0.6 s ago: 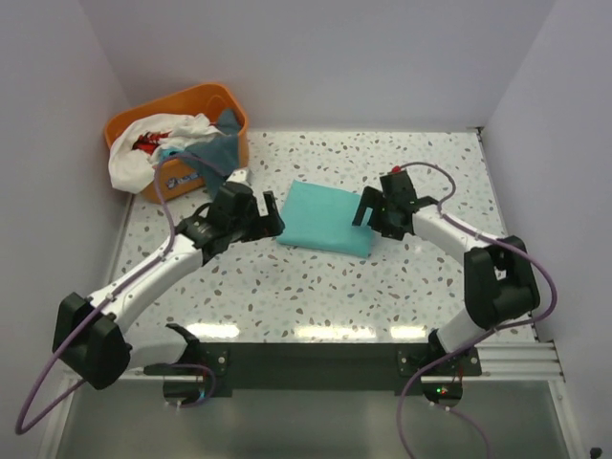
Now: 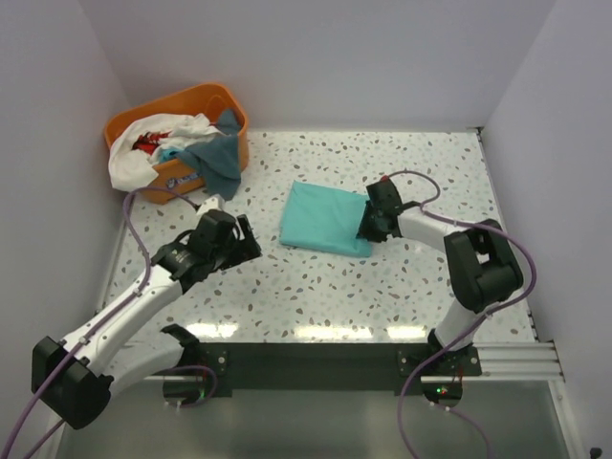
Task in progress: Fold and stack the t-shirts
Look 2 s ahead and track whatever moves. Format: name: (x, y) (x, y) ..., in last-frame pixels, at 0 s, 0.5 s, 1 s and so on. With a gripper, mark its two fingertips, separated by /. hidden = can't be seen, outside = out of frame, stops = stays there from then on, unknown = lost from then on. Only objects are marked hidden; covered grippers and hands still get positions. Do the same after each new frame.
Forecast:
folded teal t-shirt: (326, 218) (371, 198) (425, 187) (440, 189) (441, 189)
robot's left gripper: (227, 259)/(258, 248) (216, 252)/(249, 241) (217, 245)/(251, 236) (220, 236)/(254, 227) (217, 231)/(251, 221)
robot's right gripper: (359, 236)/(364, 237) (398, 195)/(398, 195) (463, 182)/(463, 182) (471, 179)/(473, 179) (458, 179)/(491, 188)

